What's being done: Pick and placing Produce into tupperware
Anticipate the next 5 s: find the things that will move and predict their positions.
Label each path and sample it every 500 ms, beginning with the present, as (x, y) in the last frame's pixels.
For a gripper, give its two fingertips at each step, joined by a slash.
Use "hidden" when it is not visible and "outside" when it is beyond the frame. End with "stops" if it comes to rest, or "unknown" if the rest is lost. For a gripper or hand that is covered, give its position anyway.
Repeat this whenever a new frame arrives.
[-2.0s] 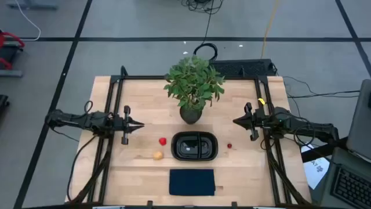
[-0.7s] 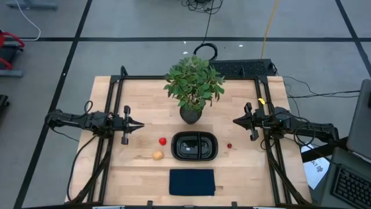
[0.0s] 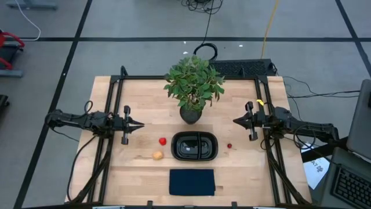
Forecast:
robot's left gripper: (144, 125)/(144, 126) (144, 125)/(144, 126) (144, 125)/(144, 126) (144, 125)/(144, 126) (144, 125)/(144, 126) (142, 122)/(142, 123) (141, 116)/(141, 116) (148, 114)/(148, 114) (149, 126)/(149, 126) (152, 138)/(152, 139) (157, 149)/(158, 152)

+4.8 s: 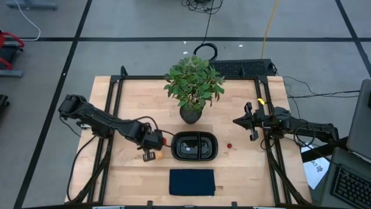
robot's left gripper: (153, 144)/(153, 146) (158, 149)/(158, 156) (160, 146)/(162, 161) (158, 149)/(159, 164) (158, 149)/(159, 163) (157, 152)/(158, 159) (161, 153)/(160, 160) (161, 141)/(160, 149) (159, 125)/(160, 133) (163, 125)/(164, 133) (176, 127)/(176, 135)

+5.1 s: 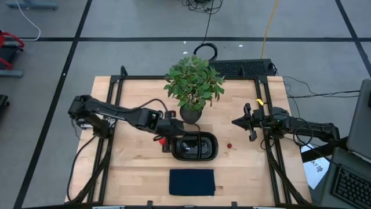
robot's left gripper: (180, 130)/(180, 138) (192, 134)/(190, 142) (192, 139)/(190, 145) (194, 143)/(191, 149) (192, 143)/(190, 149) (192, 143)/(190, 149) (191, 142)/(190, 149) stops

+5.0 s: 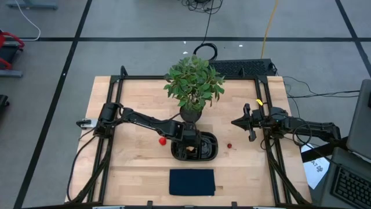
robot's left gripper: (191, 139)/(189, 150) (191, 140)/(190, 145) (188, 140)/(188, 140) (182, 126)/(182, 126) (169, 114)/(169, 114) (155, 121)/(155, 121) (148, 121)/(148, 121) stops
robot's right gripper: (232, 122)/(232, 122) (232, 122)/(232, 122) (232, 122)/(232, 122) (231, 122)/(231, 122) (232, 122)/(232, 122) (232, 122)/(232, 122) (232, 122)/(232, 122) (232, 122)/(232, 122) (232, 122)/(232, 122) (232, 122)/(232, 122) (228, 129)/(228, 129)

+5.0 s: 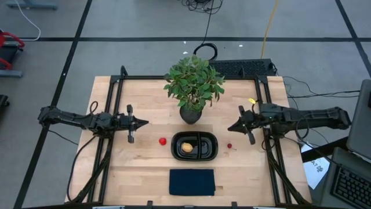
robot's right gripper: (228, 129)/(228, 129) (228, 137)/(228, 137) (229, 141)/(229, 141) (231, 143)/(231, 139) (231, 147)/(232, 138) (229, 147)/(231, 139) (228, 147)/(230, 139) (228, 149)/(229, 140) (229, 151)/(230, 142) (231, 153)/(230, 143) (230, 149)/(230, 144)

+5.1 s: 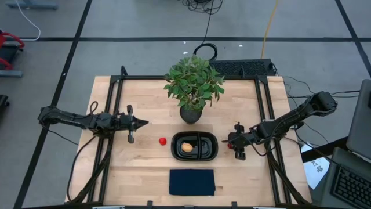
robot's right gripper: (230, 149)/(230, 144) (230, 150)/(229, 146) (228, 146)/(228, 143) (225, 145)/(224, 141) (225, 145)/(224, 141) (220, 137)/(220, 133) (209, 140)/(208, 136) (206, 143)/(205, 139) (205, 146)/(204, 142) stops

